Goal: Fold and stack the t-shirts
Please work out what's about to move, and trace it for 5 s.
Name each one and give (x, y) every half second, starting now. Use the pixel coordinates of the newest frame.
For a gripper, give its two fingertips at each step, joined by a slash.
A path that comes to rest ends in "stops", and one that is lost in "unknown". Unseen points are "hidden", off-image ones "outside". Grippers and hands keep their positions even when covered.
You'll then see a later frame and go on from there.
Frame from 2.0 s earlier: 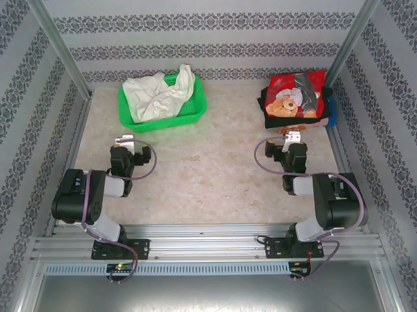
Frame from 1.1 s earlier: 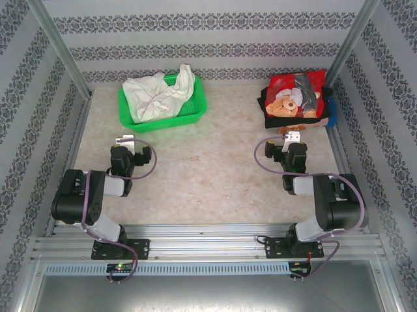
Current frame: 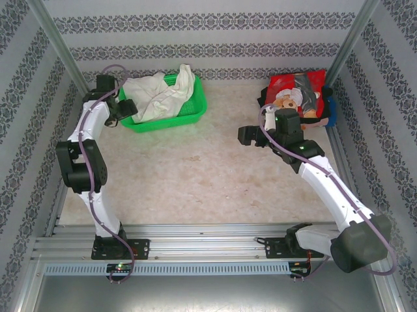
white t-shirt with robot print: (158, 97) (158, 97) (163, 101) (172, 110) (175, 116) (171, 105) (203, 93) (240, 95) (245, 115) (237, 143) (233, 153)
green plastic basket: (163, 104) (163, 104) (168, 108) (178, 119) (182, 125) (171, 124) (146, 115) (125, 111) (115, 111) (109, 112) (114, 109)
robot's left gripper: (115, 115)/(131, 106) (120, 120)/(129, 115) (126, 121)/(128, 120) (141, 134)/(143, 132) (143, 138)/(145, 136) (139, 141)/(141, 139) (119, 139)/(120, 137) (116, 139)/(116, 137) (117, 138)/(116, 135) (110, 142)/(109, 137) (128, 112)/(134, 89)
robot's right gripper: (239, 131)/(260, 129) (235, 130)/(255, 128) (208, 119)/(227, 117) (176, 122)/(190, 125) (175, 122)/(181, 124) (179, 89)/(180, 89) (254, 7)/(255, 8) outside (253, 4)/(253, 5) (209, 72)/(209, 72) (196, 104)/(207, 111)

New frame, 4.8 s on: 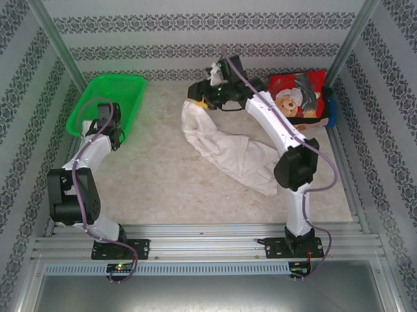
white t-shirt with robot print: (231, 151) (236, 156) (234, 155) (233, 155) (233, 155) (233, 155) (233, 155) (231, 152) (227, 145) (227, 157) (226, 163)
green plastic basket: (107, 109) (125, 110) (128, 110) (125, 110) (123, 110) (117, 108) (108, 106) (104, 108) stops
robot's left gripper: (112, 133)/(110, 111) (171, 120)/(187, 108) (164, 137)/(182, 127) (119, 146)/(137, 132) (98, 155)/(114, 138) (170, 129)/(182, 119) (144, 130)/(152, 123) (159, 123)/(173, 113) (147, 111)/(164, 101) (137, 121)/(156, 111) (159, 131)/(179, 124)
robot's right gripper: (186, 96)/(194, 101) (241, 124)/(255, 131) (238, 145)/(251, 152) (230, 149)/(242, 155) (229, 149)/(241, 154) (230, 149)/(241, 154) (233, 149)/(238, 151) (227, 118)/(227, 118) (213, 95)/(213, 95) (185, 143)/(188, 145) (221, 133)/(231, 139)

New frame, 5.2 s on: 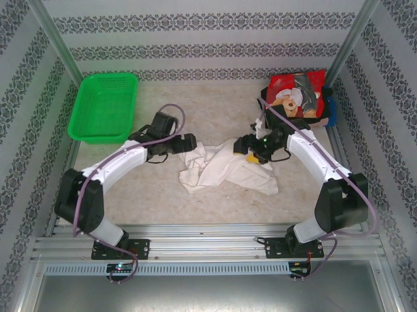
white t-shirt with robot print: (226, 164) (225, 163) (225, 163) (225, 162) (225, 161) (225, 159) (225, 155) (216, 107) (209, 133) (207, 141) (206, 144)
robot's left gripper: (175, 143)/(194, 138) (178, 165)/(194, 164) (180, 172)/(191, 172) (186, 161)/(186, 161) (172, 135)/(172, 135) (161, 130)/(161, 130) (158, 122)/(158, 122) (150, 72)/(150, 72) (144, 116)/(144, 116) (140, 143)/(141, 143) (135, 156)/(135, 156)
robot's right gripper: (232, 152)/(244, 158) (237, 151)/(253, 156) (238, 153)/(255, 157) (241, 157)/(258, 161) (251, 156)/(268, 166) (250, 144)/(262, 156) (253, 136)/(253, 136) (263, 63)/(264, 63) (247, 135)/(247, 135) (215, 154)/(219, 156) (231, 166)/(239, 171)

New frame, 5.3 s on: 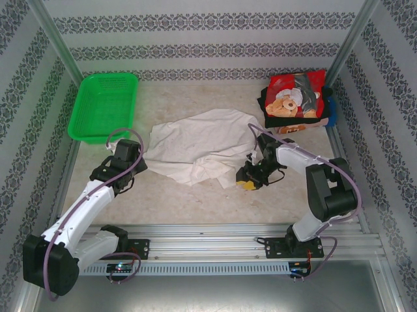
robot's left gripper: (136, 156)/(136, 156) (136, 156)/(136, 156) (137, 156)/(137, 156) (147, 154)/(147, 154) (148, 160)/(148, 160) (149, 167)/(149, 167) (147, 168)/(147, 168) (149, 171)/(149, 171) (148, 174)/(148, 174) (148, 174)/(148, 174) (142, 149)/(142, 149)
robot's right gripper: (235, 182)/(241, 186) (233, 180)/(239, 183) (243, 164)/(244, 165) (240, 156)/(240, 156) (222, 201)/(223, 200) (215, 199)/(223, 195) (229, 197)/(237, 201) (222, 199)/(229, 201) (221, 202)/(228, 204) (218, 202)/(220, 202) (240, 167)/(241, 167)

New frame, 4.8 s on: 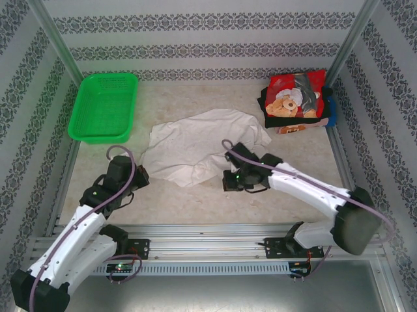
white t-shirt with robot print: (207, 148) (208, 143) (202, 120) (216, 112) (213, 93) (208, 71) (214, 51) (199, 113) (199, 143) stops
robot's left gripper: (145, 168)/(146, 168) (141, 120)/(141, 120) (106, 41)/(106, 41) outside outside outside outside (127, 119)/(127, 119) (113, 160)/(113, 160) (114, 167)/(114, 167) (118, 155)/(118, 155)
robot's right gripper: (223, 187)/(223, 187) (263, 146)/(264, 146) (304, 82)/(305, 82) (327, 60)/(328, 60) (308, 26)/(309, 26) outside (311, 2)/(311, 2) (250, 137)/(250, 137) (252, 171)/(253, 171) (252, 162)/(253, 162) (252, 155)/(252, 155)

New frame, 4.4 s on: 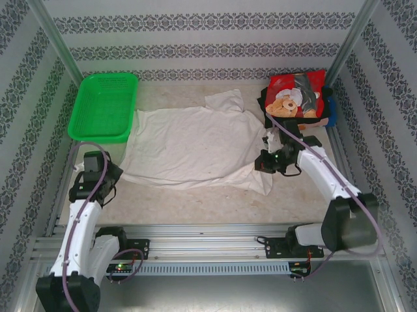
robot's left gripper: (112, 167)/(112, 167) (117, 157)/(117, 157) (122, 148)/(122, 148) (120, 145)/(120, 145) (120, 144)/(120, 144) (121, 142)/(121, 142) (119, 145)/(126, 138) (115, 139)/(128, 126) (146, 144)/(165, 136) (159, 146)/(180, 143) (172, 139)/(193, 142)
robot's right gripper: (253, 167)/(253, 167) (251, 155)/(252, 155) (254, 153)/(255, 153) (259, 151)/(259, 151) (259, 147)/(260, 147) (258, 143)/(259, 143) (254, 141)/(257, 141) (252, 135)/(262, 137) (233, 150)/(240, 155) stops

